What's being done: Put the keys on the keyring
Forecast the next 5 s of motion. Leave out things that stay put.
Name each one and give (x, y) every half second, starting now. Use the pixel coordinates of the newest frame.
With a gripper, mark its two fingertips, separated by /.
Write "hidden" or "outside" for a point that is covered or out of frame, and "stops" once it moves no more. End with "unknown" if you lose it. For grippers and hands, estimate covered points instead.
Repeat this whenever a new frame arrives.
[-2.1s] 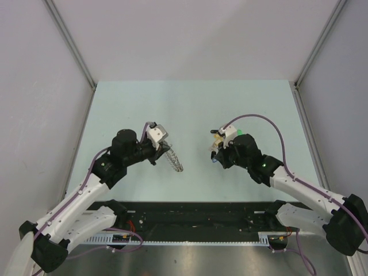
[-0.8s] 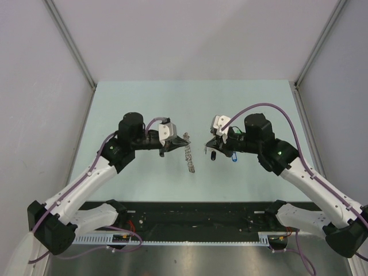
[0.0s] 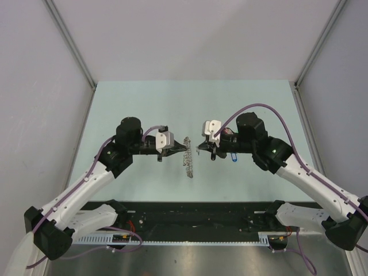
metal keyring disc with wire loops: (188, 158) (189, 160) (189, 161) stops
key with blue tag: (198, 151) (197, 153) (196, 155) (195, 156) (195, 157) (195, 157) stops
robot's left gripper: (187, 149)/(187, 149) (188, 152)/(188, 152) (188, 153)/(188, 153) stops
robot's right gripper: (199, 147)/(199, 147) (197, 149)/(197, 149) (195, 152)/(195, 152) (195, 152)/(195, 152) stops

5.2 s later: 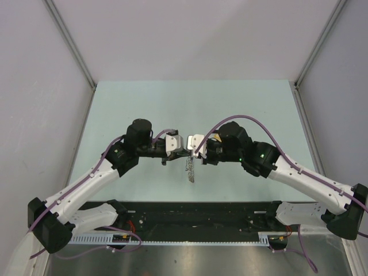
metal keyring disc with wire loops: (190, 163) (191, 161) (192, 160) (194, 159) (195, 157) (195, 157) (195, 155) (194, 155) (194, 155) (194, 153) (195, 160)
key with blue tag: (193, 158) (195, 158) (196, 157) (197, 156) (198, 155) (199, 154) (200, 152) (199, 150) (199, 150) (198, 148) (199, 151)
robot's left gripper: (190, 154)/(190, 154) (190, 153)/(190, 153) (192, 151)/(192, 151) (194, 150)/(194, 150) (194, 149)/(194, 149) (195, 148)/(195, 148) (195, 147)/(195, 147) (194, 147)/(194, 147) (193, 147)/(193, 147) (193, 144)/(193, 144) (191, 138)/(193, 142)
robot's right gripper: (193, 154)/(193, 154) (193, 154)/(193, 152) (202, 148)/(203, 144) (199, 154)/(201, 150) (197, 149)/(198, 144) (197, 150)/(199, 145) (197, 147)/(197, 146) (197, 148)/(198, 146) (197, 147)/(197, 147) (195, 145)/(195, 145) (197, 148)/(197, 148)

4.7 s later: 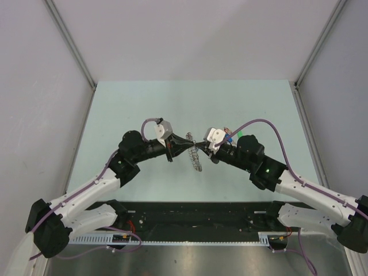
metal keyring disc with wire loops: (194, 152) (196, 163) (196, 166) (196, 169) (195, 169) (195, 166) (194, 163) (193, 160) (192, 156) (191, 157) (196, 164)
key with blue tag: (198, 147) (200, 152) (201, 155) (202, 158) (201, 159) (199, 157) (197, 154) (196, 154) (195, 154) (195, 157) (201, 158)
robot's left gripper: (193, 143)/(193, 143) (190, 137)/(192, 141) (192, 147)/(194, 154) (194, 150)/(194, 159) (195, 154)/(195, 159) (197, 157)/(197, 157) (194, 149)/(194, 149) (192, 146)/(192, 146) (191, 143)/(191, 143) (193, 142)/(193, 142) (186, 136)/(188, 140)
robot's right gripper: (195, 144)/(195, 144) (198, 149)/(198, 149) (199, 151)/(199, 151) (198, 154)/(198, 154) (197, 155)/(197, 155) (198, 155)/(198, 155) (200, 151)/(200, 151) (196, 151)/(196, 151) (195, 149)/(195, 149) (192, 153)/(192, 153) (199, 153)/(199, 153)

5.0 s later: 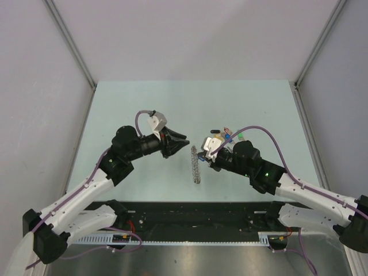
metal keyring disc with wire loops: (195, 164) (197, 167) (196, 169) (196, 172) (196, 172) (196, 170) (196, 167) (196, 164) (194, 160) (193, 160) (183, 155)
key with blue tag: (201, 158) (204, 160) (203, 164) (202, 166) (203, 164) (203, 162) (201, 160) (199, 158) (197, 158) (195, 155) (183, 147)
robot's left gripper: (186, 137)/(189, 140) (189, 143)/(191, 153) (194, 151)/(193, 162) (197, 159)/(197, 163) (197, 162)/(197, 162) (197, 158)/(197, 158) (198, 153)/(198, 153) (197, 149)/(197, 149) (197, 148)/(197, 148) (195, 147)/(195, 147) (180, 138)/(180, 138)
robot's right gripper: (198, 154)/(198, 154) (201, 156)/(201, 156) (199, 160)/(199, 160) (198, 161)/(198, 161) (200, 160)/(200, 160) (202, 158)/(202, 158) (198, 158)/(198, 158) (199, 153)/(199, 153) (199, 156)/(201, 152) (199, 156)/(203, 148) (205, 151)/(212, 141)

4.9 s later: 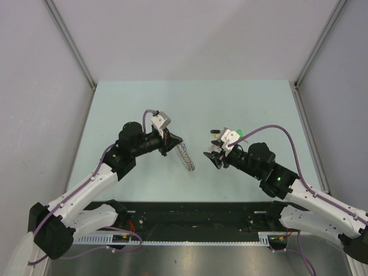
metal keyring disc with wire loops: (184, 155) (176, 152) (173, 151) (178, 155) (177, 158) (177, 157) (178, 157) (178, 158) (179, 158) (182, 156) (184, 154)
key with blue tag: (185, 147) (174, 144) (173, 147) (178, 148) (179, 151) (178, 151) (179, 152) (179, 152) (180, 153) (182, 152) (183, 148)
robot's left gripper: (182, 139)/(182, 139) (172, 139)/(172, 139) (171, 141)/(171, 141) (174, 140)/(174, 140) (175, 143)/(175, 143) (177, 143)/(177, 143) (178, 145)/(178, 145) (178, 145)/(178, 145) (178, 146)/(178, 146) (179, 146)/(179, 146) (178, 143)/(180, 145)
robot's right gripper: (204, 152)/(211, 142) (209, 150)/(221, 137) (205, 149)/(222, 135) (198, 149)/(214, 136) (187, 159)/(200, 147) (184, 162)/(196, 149) (184, 163)/(195, 151) (184, 163)/(194, 153) (183, 165)/(190, 157) (186, 161)/(186, 161) (188, 158)/(188, 158)

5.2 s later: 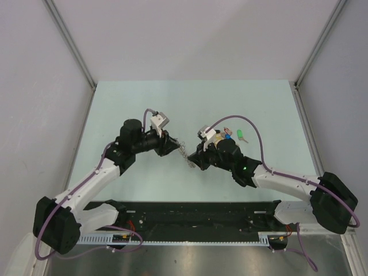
robot's left gripper: (176, 141)/(179, 145) (177, 145)/(182, 152) (185, 150)/(188, 155) (188, 154)/(191, 159) (189, 155)/(191, 161) (189, 156)/(192, 162) (189, 155)/(191, 160) (186, 149)/(189, 154) (186, 150)/(189, 155) (180, 150)/(185, 157) (179, 149)/(188, 160)
robot's right gripper: (189, 157)/(189, 157) (192, 155)/(192, 155) (193, 157)/(193, 157) (194, 157)/(194, 157) (195, 157)/(195, 157) stops

